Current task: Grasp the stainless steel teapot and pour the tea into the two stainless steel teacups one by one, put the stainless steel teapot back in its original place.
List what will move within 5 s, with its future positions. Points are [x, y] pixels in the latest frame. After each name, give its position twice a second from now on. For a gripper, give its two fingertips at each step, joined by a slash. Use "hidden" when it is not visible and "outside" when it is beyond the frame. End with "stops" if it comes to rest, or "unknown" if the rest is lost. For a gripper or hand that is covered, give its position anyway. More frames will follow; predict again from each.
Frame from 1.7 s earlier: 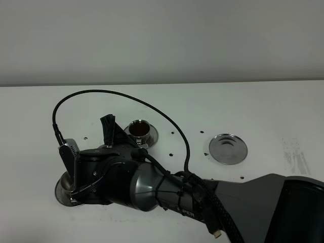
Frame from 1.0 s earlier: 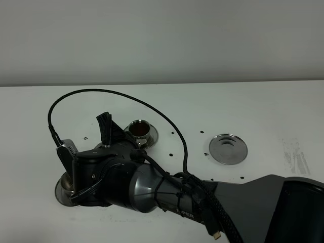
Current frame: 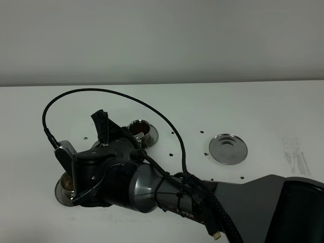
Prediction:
stainless steel teapot: [109, 161] [109, 160] [109, 160] [107, 160] [106, 160] [104, 161] [103, 161] [103, 161] [104, 160] [104, 159] [104, 156]
black robot gripper: [137, 154]/[133, 149] [136, 153]/[133, 148] [136, 152]/[133, 147] [135, 152]/[131, 147] [133, 152]/[129, 147] [131, 152]/[127, 147] [130, 152]/[126, 147] [130, 151]/[126, 146] [131, 150]/[127, 145] [130, 148]/[126, 143] [130, 143]/[126, 138]

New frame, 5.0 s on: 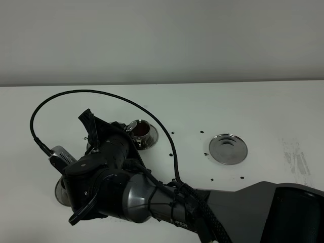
stainless steel teapot: [104, 156] [104, 156] [104, 156] [105, 158] [107, 163] [95, 145] [113, 167] [131, 189] [162, 176] [195, 154] [229, 133]
black robot gripper: [130, 143]/[126, 138] [130, 143]/[126, 138] [130, 143]/[126, 138] [131, 146]/[127, 142] [137, 159]/[134, 154] [124, 158]/[126, 152] [137, 181]/[140, 176] [150, 205]/[155, 200] [177, 193]/[182, 189] [208, 172]/[213, 169] [239, 150]/[245, 148]

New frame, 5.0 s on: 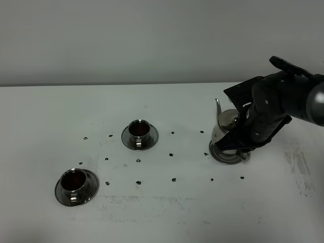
stainless steel teapot: [229, 133] [231, 137] stops
black robot gripper: [239, 150]/[245, 148] [241, 155]/[246, 153] [241, 156]/[248, 154] [238, 153]/[249, 150] [266, 124]/[279, 121] outside outside outside outside outside outside

